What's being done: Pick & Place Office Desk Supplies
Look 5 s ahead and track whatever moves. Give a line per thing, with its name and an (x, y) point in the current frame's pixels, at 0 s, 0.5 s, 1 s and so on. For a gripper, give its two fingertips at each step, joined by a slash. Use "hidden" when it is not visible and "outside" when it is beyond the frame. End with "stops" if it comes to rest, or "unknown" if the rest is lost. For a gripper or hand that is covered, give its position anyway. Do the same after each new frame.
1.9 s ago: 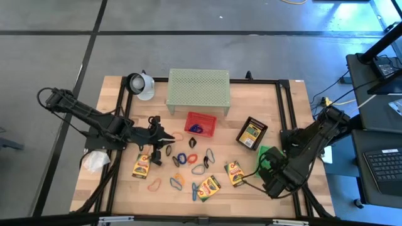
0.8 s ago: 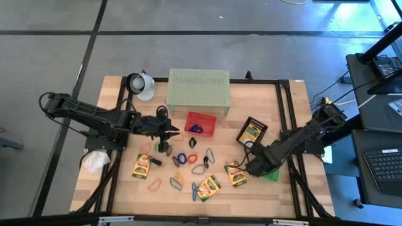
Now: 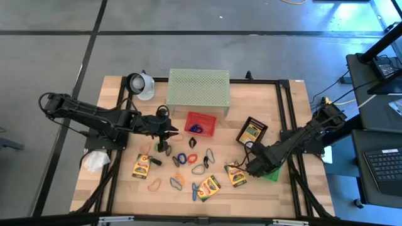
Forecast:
yellow crayon box: (209, 188) (209, 188) (209, 188) (209, 188) (209, 188) (209, 188) (207, 190) (207, 190) (207, 190) (210, 183) (216, 174)
robot's left gripper: (178, 131)/(178, 133) (178, 131)/(178, 134) (180, 134)/(180, 136) (182, 143)/(182, 145) stops
robot's right gripper: (265, 162)/(270, 158) (264, 162)/(269, 158) (234, 164)/(238, 160) (229, 170)/(232, 167) (219, 178)/(222, 173) (214, 184)/(217, 179) (213, 184)/(217, 179) (213, 185)/(216, 181) (214, 184)/(214, 184) (217, 178)/(217, 178) (222, 173)/(222, 173)

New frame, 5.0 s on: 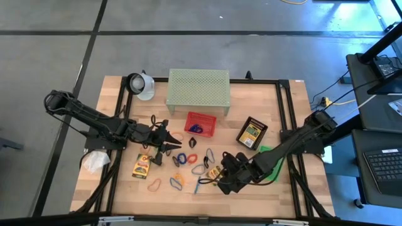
yellow crayon box: (216, 174) (230, 161) (247, 139) (250, 135) (251, 134) (249, 138) (248, 140) (248, 141) hidden (248, 142) (248, 142)
black plastic basket: (252, 133) (252, 133) (252, 133) (252, 133) (252, 133) (249, 140) stops
robot's right gripper: (222, 173)/(222, 173) (231, 161)/(231, 161) (249, 141)/(249, 141) (257, 133)/(257, 133) (254, 137)/(254, 137) (257, 137)/(257, 137) (256, 134)/(258, 133) (254, 135)/(257, 133) (239, 142)/(240, 142) (232, 155)/(233, 155) (232, 155)/(233, 155)

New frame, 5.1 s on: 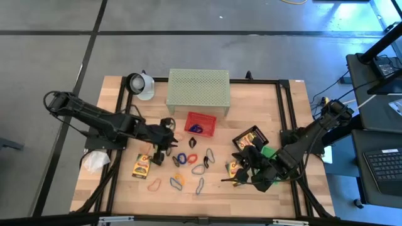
dark gray hair tie: (176, 161) hidden hidden hidden hidden hidden (207, 159) stops
robot's left gripper: (178, 143)/(177, 146) (178, 151)/(176, 157) (177, 156)/(173, 163) (175, 159)/(172, 164) (173, 163)/(173, 163) (184, 161)/(184, 161) (201, 161)/(201, 161) (205, 153)/(205, 153) stops
robot's right gripper: (232, 155)/(233, 154) (232, 154)/(233, 154) (232, 155)/(232, 154) (232, 155)/(232, 155) (231, 158)/(231, 158) (222, 159)/(223, 157) (209, 154)/(213, 146) (208, 157)/(211, 148) (207, 159)/(210, 151) (206, 155)/(209, 147) (206, 151)/(207, 150)

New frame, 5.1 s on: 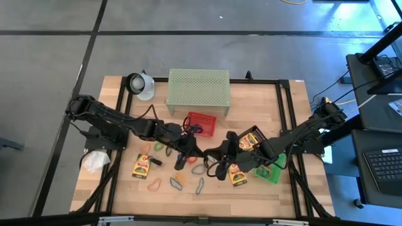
dark gray hair tie: (207, 157) (216, 157) (231, 157) hidden hidden hidden hidden hidden hidden hidden hidden
robot's left gripper: (205, 156)/(205, 156) (204, 154)/(203, 156) (186, 142)/(185, 148) (178, 139)/(178, 144) (179, 140)/(178, 144) (179, 140)/(178, 144) (181, 148)/(180, 152) (181, 152)/(180, 156) (181, 158)/(178, 163) stops
robot's right gripper: (206, 152)/(206, 152) (208, 154)/(208, 154) (235, 154)/(235, 153) (264, 165)/(265, 165) (270, 167)/(270, 167) (268, 169)/(273, 166) (266, 165)/(273, 161) (255, 164)/(260, 161) (250, 165)/(254, 162) (248, 166)/(251, 162) (244, 167)/(247, 163)

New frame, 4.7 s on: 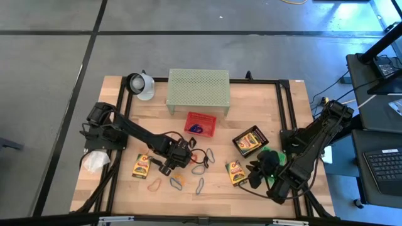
dark blue hair tie: hidden hidden hidden (192, 143) (198, 125) (202, 119) (200, 121) (198, 124) hidden hidden hidden
robot's left gripper: (181, 158)/(177, 164) (180, 159)/(180, 161) (177, 159)/(177, 160) (186, 148)/(186, 148) (198, 122)/(198, 123) (199, 123)/(199, 124) (196, 123)/(196, 123) (195, 127)/(195, 127) stops
robot's right gripper: (246, 166)/(250, 162) (241, 167)/(245, 163) (240, 167)/(243, 163) (240, 167)/(243, 163) (238, 166)/(241, 161) (236, 163)/(239, 159) stops

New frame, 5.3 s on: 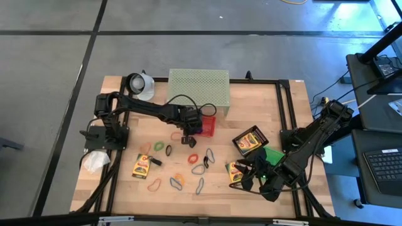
robot's left gripper: (194, 128)/(194, 132) (195, 128)/(195, 135) (195, 149)/(191, 156) (193, 158)/(190, 165) (191, 160)/(188, 166) (190, 162)/(190, 162) (189, 162)/(189, 163) (198, 145)/(198, 145) (204, 128)/(204, 128) stops

